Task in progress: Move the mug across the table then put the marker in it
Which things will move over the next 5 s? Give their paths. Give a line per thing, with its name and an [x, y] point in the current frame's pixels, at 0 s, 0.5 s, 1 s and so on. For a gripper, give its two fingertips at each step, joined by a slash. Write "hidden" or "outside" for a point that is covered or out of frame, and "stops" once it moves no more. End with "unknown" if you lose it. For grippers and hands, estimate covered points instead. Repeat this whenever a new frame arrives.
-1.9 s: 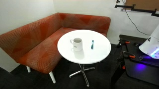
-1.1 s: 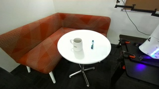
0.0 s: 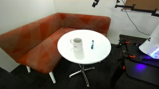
gripper: [95, 4]/[93, 7] [89, 14]/[86, 17] [85, 21]/[81, 25] [82, 26]/[78, 30] [81, 28]/[78, 32] [80, 29]/[77, 33] [81, 33]/[78, 37] [81, 35]/[79, 40] [80, 37]/[78, 42] [80, 38]/[77, 42] [79, 39]/[77, 41]

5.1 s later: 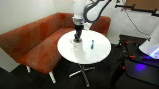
white mug: [78, 44] [76, 44] [76, 44] [77, 42] [78, 40] [79, 37] [81, 35] [82, 33] [84, 32] stops
gripper: [79, 39]/[77, 41] [78, 40]/[78, 40] [78, 40]/[78, 40] [79, 38]/[78, 38] [80, 36]/[80, 36] [82, 33]/[81, 34] [83, 32]/[83, 32] [85, 30]/[85, 30] [87, 29]/[87, 29] [88, 28]/[88, 28] [90, 26]/[86, 27]

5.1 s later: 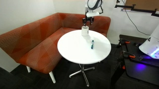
gripper: [90, 25]/[85, 26] [93, 22]/[87, 23] [95, 18]/[88, 19] [93, 14]/[86, 15] [89, 13]/[82, 15] [87, 15]/[83, 19] [88, 19]/[84, 22] [91, 24]/[84, 26] [92, 26]/[84, 27] [93, 28]/[84, 30] [93, 33]/[84, 33]

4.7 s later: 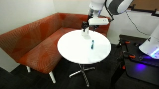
green marker: [92, 44] [92, 44] [92, 44] [92, 44] [92, 44] [92, 44] [92, 44] [92, 44] [90, 42] [89, 41] [90, 36]
gripper: [93, 31]/[84, 31] [93, 35]/[84, 35] [94, 39]/[86, 38] [95, 40]/[87, 39] [94, 42]/[86, 40] [94, 43]/[86, 42] [94, 44]/[87, 42] [93, 45]/[88, 44] [91, 44]/[89, 44] [90, 40]/[89, 40] [92, 35]/[91, 35]

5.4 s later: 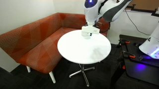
gripper: [93, 31]/[91, 31] [93, 25]/[91, 25] [94, 18]/[93, 19] [95, 11]/[93, 11] [93, 8]/[91, 9] [91, 12]/[89, 12] [89, 15]/[88, 16] [88, 17]/[86, 18] [87, 20]/[85, 20] [85, 22]/[84, 23] [85, 24]/[83, 24]

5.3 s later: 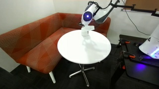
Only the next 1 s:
gripper: [86, 24]/[82, 25] [88, 21]/[81, 22] [89, 17]/[82, 17]

